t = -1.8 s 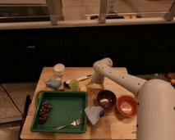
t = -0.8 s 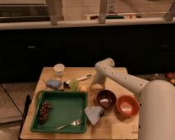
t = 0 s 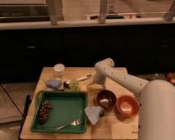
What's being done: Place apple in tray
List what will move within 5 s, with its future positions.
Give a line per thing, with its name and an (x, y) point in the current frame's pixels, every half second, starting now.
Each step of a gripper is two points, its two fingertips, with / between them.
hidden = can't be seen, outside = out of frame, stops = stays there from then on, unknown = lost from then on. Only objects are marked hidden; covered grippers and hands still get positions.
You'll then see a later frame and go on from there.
red-yellow apple: (83, 89) (83, 89) (83, 89) (83, 89) (83, 89) (85, 89) (87, 88) (87, 89) (86, 90) (85, 90) (84, 91)
robot's right gripper: (104, 89)/(89, 86) (99, 86)/(83, 85) (98, 85)/(81, 85) (97, 87)/(80, 88) (96, 89)/(80, 91) (92, 91)/(80, 92) (87, 92)/(85, 92) (87, 91)/(86, 91) (91, 87)/(90, 87) (90, 84)/(89, 84) (90, 86)/(89, 86)

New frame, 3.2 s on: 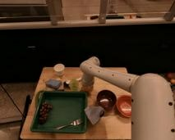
red-yellow apple: (87, 88) (86, 89) (85, 90) (84, 91) (83, 92) (83, 92) (82, 93) (81, 94) (80, 95) (79, 96) (78, 96)
robot's right gripper: (87, 92)/(86, 92) (90, 89)/(89, 89) (91, 86)/(90, 86) (90, 83)/(88, 83) (89, 87)/(87, 87) (90, 89)/(84, 90) (86, 91)/(84, 92) (83, 94)/(81, 95) (84, 96)/(77, 98) (76, 98)/(75, 99) (74, 100)/(73, 101)

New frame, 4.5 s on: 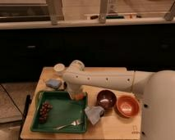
red-yellow apple: (79, 96) (78, 96) (77, 97) (76, 98) (75, 99) (74, 100) (73, 101) (72, 102) (71, 103) (70, 103) (69, 104)
robot's right gripper: (76, 98)/(75, 99) (74, 100)/(73, 101) (71, 102)/(70, 103) (69, 104)/(67, 105) (67, 105)/(66, 106) (66, 106)/(65, 107) (66, 107)/(64, 108) stops

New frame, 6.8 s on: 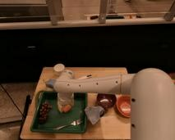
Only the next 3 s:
red-yellow apple: (66, 108) (71, 104) (74, 102) (72, 104) (73, 103) (72, 103) (74, 102)
robot's right gripper: (74, 104)/(57, 115) (75, 103)/(58, 114) (77, 101)/(59, 112) (78, 98)/(60, 109) (79, 94)/(62, 105) (79, 92)/(63, 103) (79, 92)/(62, 103)

